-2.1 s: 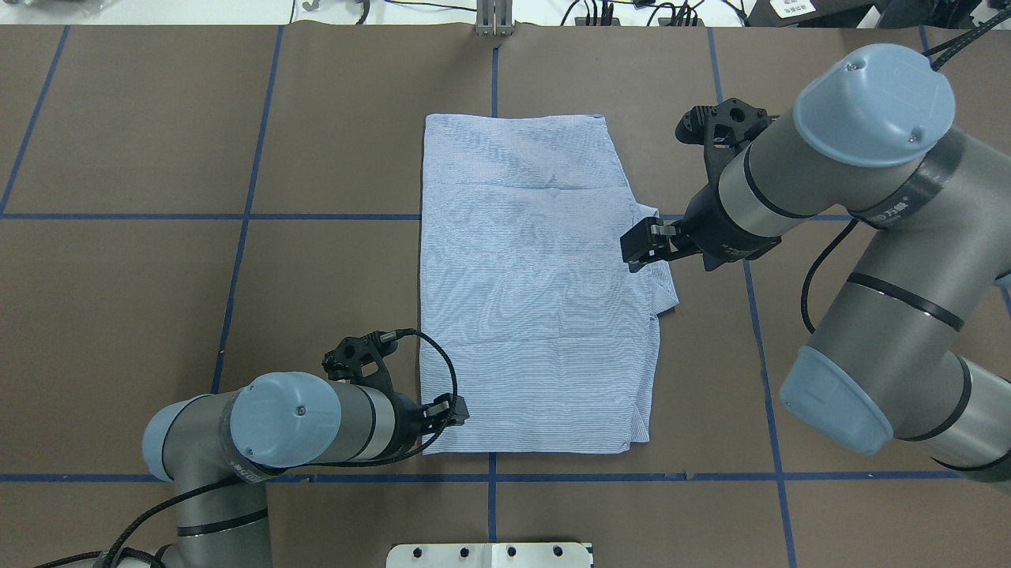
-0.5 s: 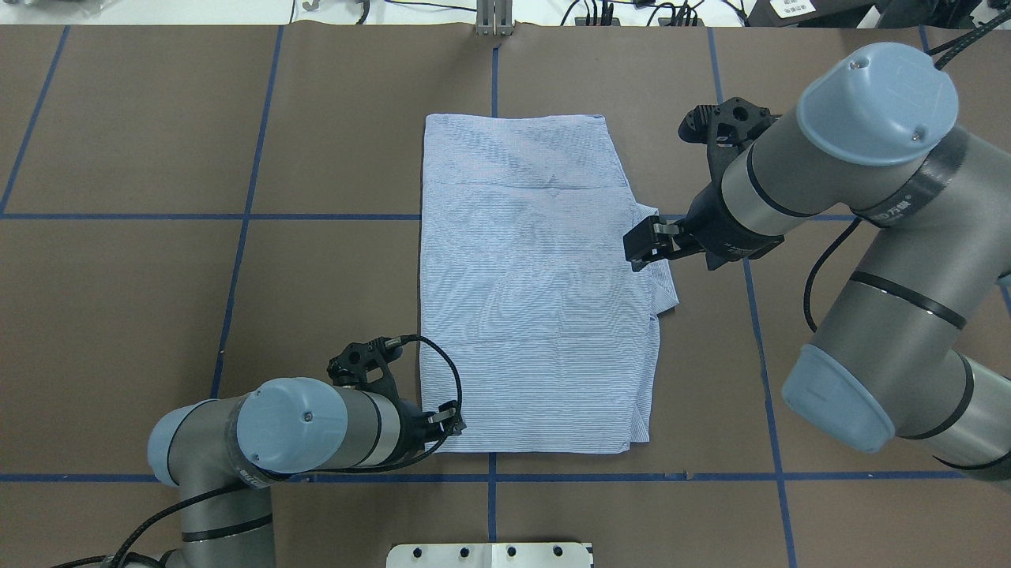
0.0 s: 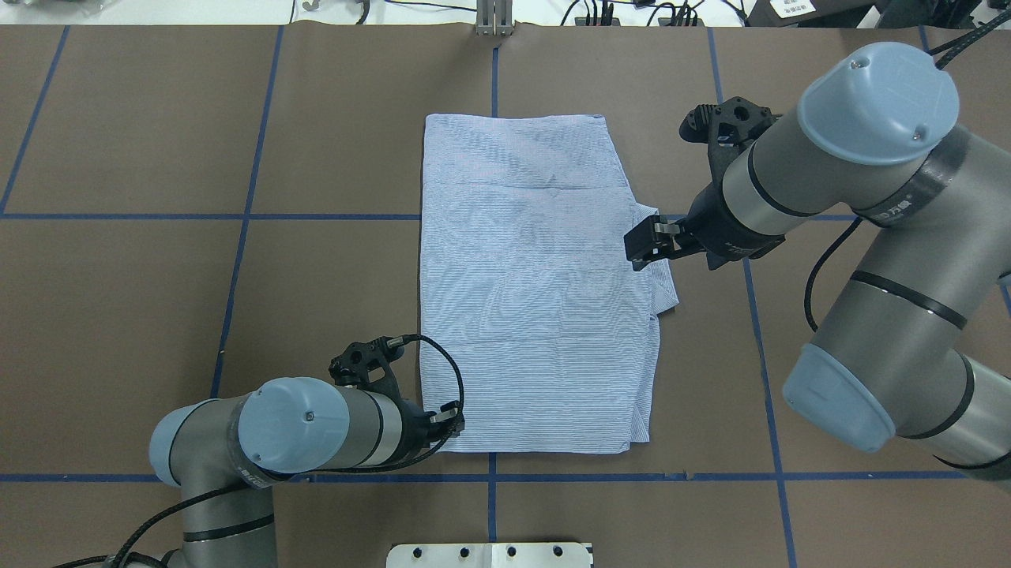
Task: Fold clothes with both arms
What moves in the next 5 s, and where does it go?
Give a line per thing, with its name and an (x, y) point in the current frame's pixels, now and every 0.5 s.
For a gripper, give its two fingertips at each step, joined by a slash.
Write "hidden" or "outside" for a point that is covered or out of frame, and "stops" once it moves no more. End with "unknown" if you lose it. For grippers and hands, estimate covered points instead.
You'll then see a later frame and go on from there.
robot's right gripper: (637, 264)/(706, 262) (636, 266)/(706, 266) (608, 293)/(677, 303) (579, 347)/(645, 366) (568, 392)/(630, 412) (584, 403)/(644, 423) (589, 409)/(649, 428) (593, 410)/(653, 429) (594, 410)/(652, 429) (604, 414)/(639, 425) (618, 419)/(624, 420)

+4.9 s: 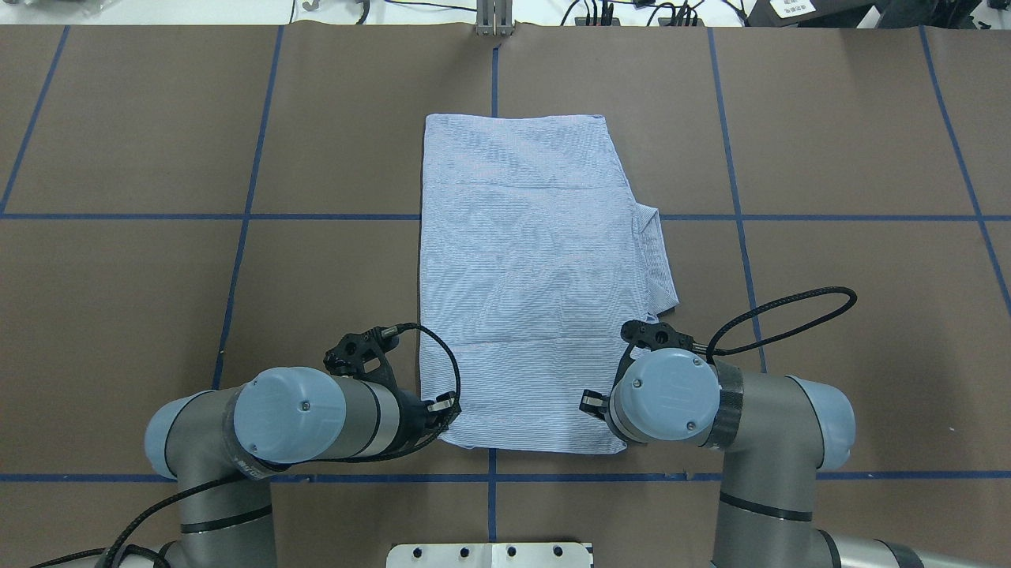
robot's right gripper: (614, 417)/(628, 422) (615, 418)/(621, 420) (595, 409)/(642, 424) (597, 409)/(648, 426) (598, 410)/(652, 427) (599, 410)/(655, 428) (599, 413)/(653, 430) (604, 416)/(645, 429) (609, 418)/(637, 428) (609, 420)/(622, 425) (609, 419)/(612, 420)

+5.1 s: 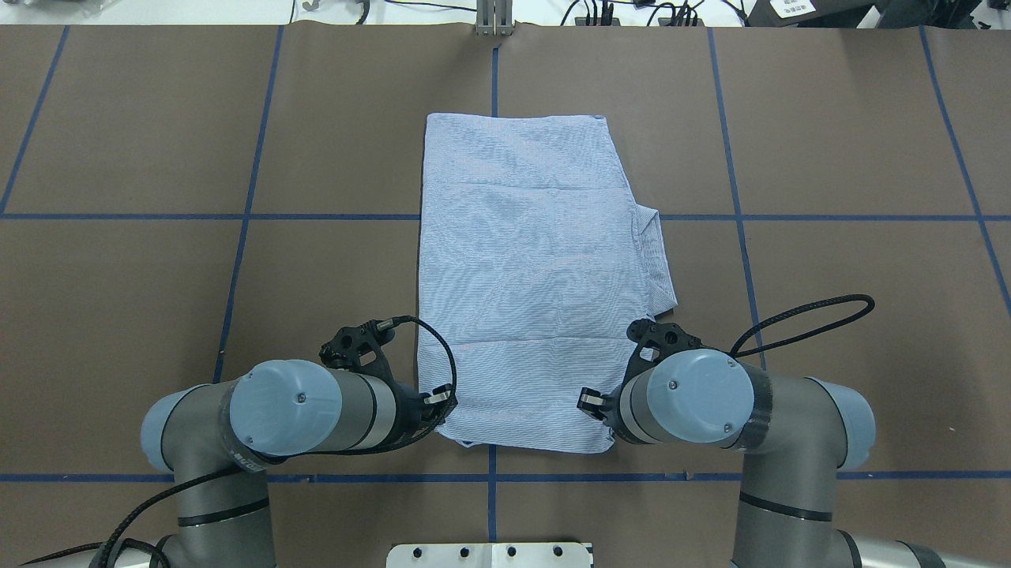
light blue striped shirt: (537, 287) (536, 293) (534, 343) (531, 414) (532, 394) (531, 374) (535, 368) (535, 363) (536, 357) stops
robot's left gripper: (440, 416)/(440, 416) (434, 417)/(434, 417) (416, 462)/(416, 461) (376, 539)/(377, 539) (384, 538)/(385, 538) (385, 445)/(385, 445) (417, 366)/(418, 366) (416, 319)/(417, 319) (443, 286)/(444, 286) (448, 272)/(448, 272) (452, 263)/(453, 262)
robot's right gripper: (609, 419)/(612, 420) (608, 427)/(611, 428) (609, 474)/(612, 475) (616, 523)/(620, 525) (609, 494)/(613, 496) (620, 398)/(623, 400) (621, 352)/(624, 353) (612, 315)/(615, 317) (605, 292)/(607, 294) (608, 290)/(611, 292) (614, 292)/(617, 293)

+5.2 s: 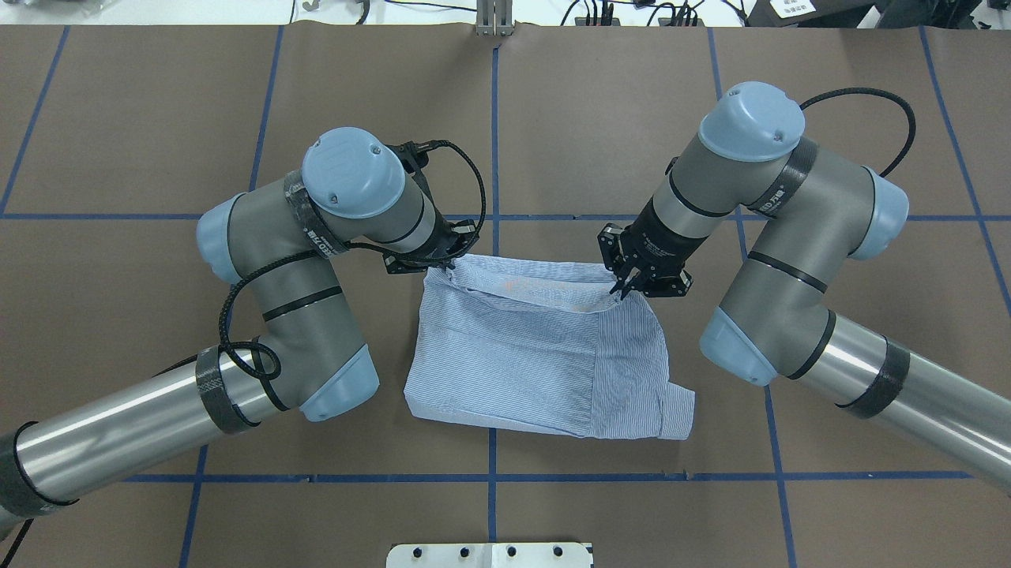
robot's left gripper: (449, 263)/(449, 263) (446, 264)/(447, 264) (410, 240)/(442, 228) (326, 224)/(385, 207) (306, 223)/(368, 206) (294, 228)/(356, 212) (292, 229)/(354, 212) (288, 218)/(351, 204) (197, 143)/(263, 147) outside/(55, 95) outside
robot's right gripper: (616, 292)/(619, 294) (610, 280)/(629, 294) (602, 245)/(652, 280) (580, 251)/(637, 281) (531, 304)/(591, 316) (518, 282)/(576, 282) (533, 236)/(588, 233) (563, 197)/(619, 195) (702, 135)/(760, 127) (912, 88)/(971, 70) outside

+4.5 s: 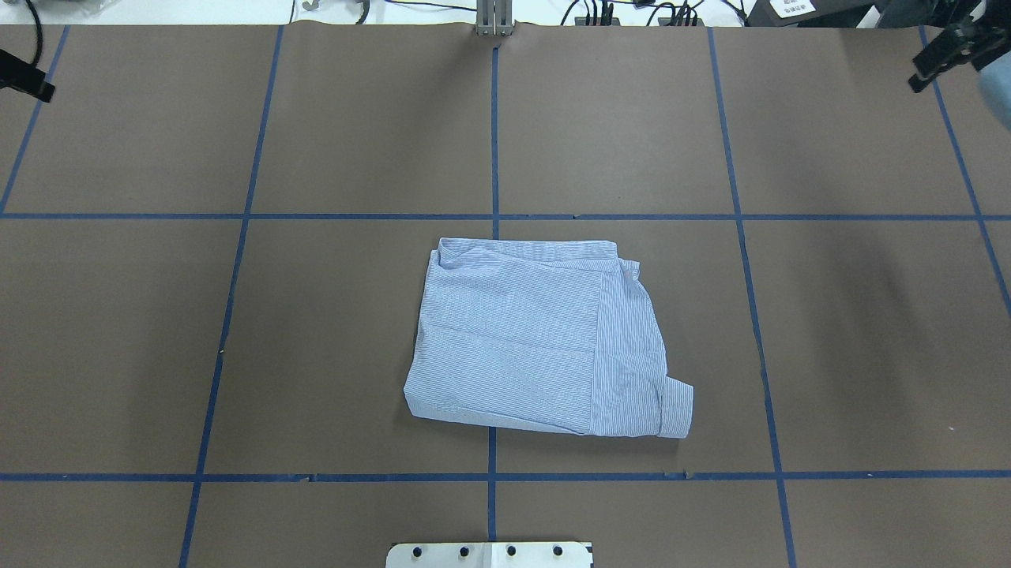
robot's left gripper: outside/(45, 94) outside outside outside outside outside outside stops
robot's right gripper: (922, 89)/(981, 71) outside outside outside outside outside outside outside stops

